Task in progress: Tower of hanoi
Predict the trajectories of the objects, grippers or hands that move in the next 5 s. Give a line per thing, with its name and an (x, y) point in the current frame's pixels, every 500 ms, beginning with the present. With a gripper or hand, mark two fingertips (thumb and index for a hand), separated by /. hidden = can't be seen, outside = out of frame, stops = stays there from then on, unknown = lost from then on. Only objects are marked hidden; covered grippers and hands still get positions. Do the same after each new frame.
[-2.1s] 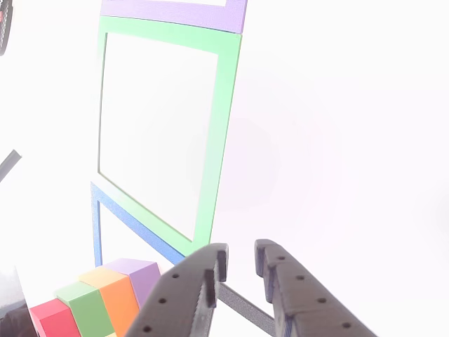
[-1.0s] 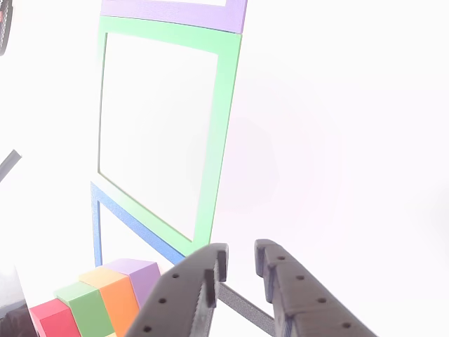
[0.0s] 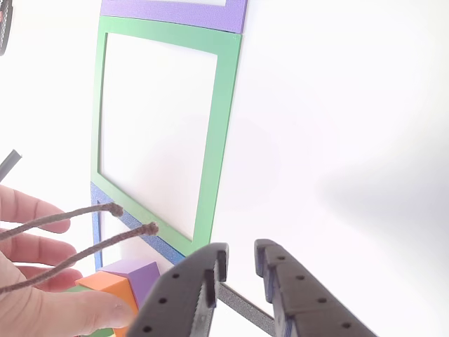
red cube: hidden hidden hidden hidden hidden (56, 333) (55, 332) (48, 330) (26, 328) hidden hidden
green block: (83, 316) (83, 316) (83, 316) (83, 316) (83, 318) (83, 319) (83, 318) (77, 318) (58, 319) hidden hidden
orange block: (110, 304) (110, 304) (110, 304) (110, 304) (110, 305) (110, 305) (110, 305) (105, 305) (86, 305) hidden hidden
purple block: (135, 291) (135, 291) (135, 290) (135, 290) (134, 289) (134, 289) (134, 289) (129, 290) (109, 295) hidden hidden
human hand: (131, 316)/(81, 277) (131, 317)/(82, 277) (132, 318)/(82, 277) (121, 316)/(74, 287) (99, 325)/(58, 308) (84, 336)/(49, 317) (103, 324)/(60, 297) (149, 303)/(85, 256) (134, 310)/(72, 258) outside outside

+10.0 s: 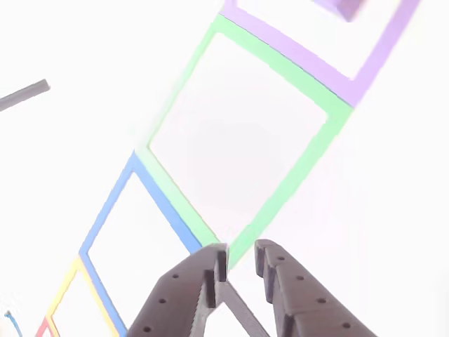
red cube: hidden hidden (242, 270) (219, 269) (178, 261) (148, 256) (184, 268) (205, 271) (216, 268) (223, 266) (223, 266)
green block: hidden hidden (241, 286) (220, 292) (182, 289) (156, 287) (189, 301) (208, 306) (218, 305) (231, 292) (248, 259)
orange block: hidden hidden (241, 302) (221, 313) (187, 313) (162, 314) (193, 326) (211, 332) (220, 333) (232, 319) (248, 280)
purple block: (340, 2) (282, 195) (240, 316) (221, 330) (189, 332) (167, 333) (192, 335) hidden hidden hidden hidden
black robot gripper: (222, 245)/(261, 242) (221, 245)/(261, 242) (189, 245)/(261, 241) (112, 246)/(261, 241) (62, 253)/(261, 241) (33, 259)/(261, 242) (60, 252)/(261, 242) (99, 248)/(262, 242) (148, 245)/(263, 242) (177, 243)/(264, 242) (177, 243)/(264, 242)

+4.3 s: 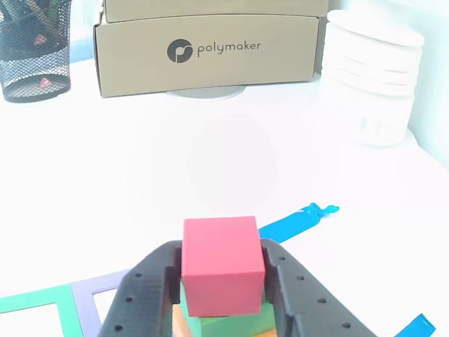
red cube: (223, 266) (223, 266) (223, 266) (223, 266) (223, 266) (223, 266) (223, 266) (223, 266) (219, 277) (209, 303) (199, 329)
green block: (224, 305) (241, 272) (258, 240) (287, 227) (334, 243) (405, 241) (443, 218) hidden hidden hidden (445, 223)
orange block: (226, 334) (242, 295) (258, 256) (284, 240) (327, 258) (398, 266) (435, 251) hidden hidden hidden (437, 262)
purple block: hidden hidden hidden (281, 251) (321, 267) (389, 284) (424, 273) (438, 249) (443, 244) (434, 266) (424, 289)
black robot gripper: (177, 243)/(264, 242) (177, 243)/(264, 242) (177, 243)/(264, 242) (177, 243)/(264, 242) (177, 243)/(264, 242) (177, 243)/(264, 242) (177, 243)/(264, 242) (177, 243)/(264, 242) (169, 243)/(263, 242) (146, 243)/(262, 242) (124, 244)/(261, 242)

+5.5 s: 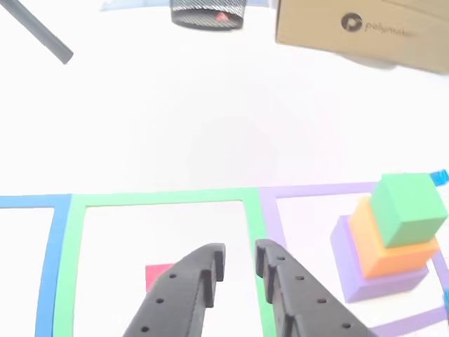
red cube: (166, 289) (133, 223) (110, 211) hidden hidden hidden hidden hidden hidden hidden hidden
green block: (408, 209) (308, 152) (224, 141) (213, 192) (199, 229) (181, 244) (160, 260) (190, 267) (211, 270) stops
orange block: (393, 237) (302, 171) (225, 156) (215, 213) (203, 255) (187, 273) (168, 292) (195, 301) (220, 298) (239, 295) (255, 282)
purple block: (379, 257) (295, 183) (224, 166) (215, 229) (203, 275) (188, 294) (172, 315) (196, 323) (219, 321) (239, 322) (253, 298)
black robot gripper: (220, 245)/(261, 242) (220, 245)/(261, 242) (220, 245)/(261, 242) (112, 251)/(261, 242) (44, 256)/(261, 242) (35, 258)/(261, 242) (27, 260)/(261, 242) (67, 251)/(261, 242) (126, 244)/(262, 242) (150, 242)/(262, 242) (150, 242)/(262, 242)

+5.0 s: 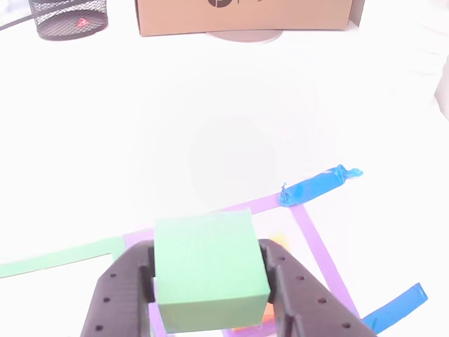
green block: (211, 270) (211, 270) (211, 270) (211, 270) (211, 270) (211, 270) (211, 270) (205, 279) (183, 324) (136, 335) (112, 280)
orange block: (255, 282) (295, 186) (346, 223) hidden hidden hidden hidden hidden hidden hidden hidden
purple block: (253, 298) (293, 196) (342, 232) hidden hidden hidden hidden hidden hidden hidden hidden
black robot gripper: (150, 242)/(262, 242) (150, 242)/(262, 242) (150, 242)/(262, 242) (150, 242)/(262, 242) (150, 242)/(262, 242) (150, 242)/(262, 242) (150, 242)/(262, 242) (142, 243)/(262, 242) (106, 245)/(261, 242) (190, 244)/(261, 242) (216, 245)/(261, 242)

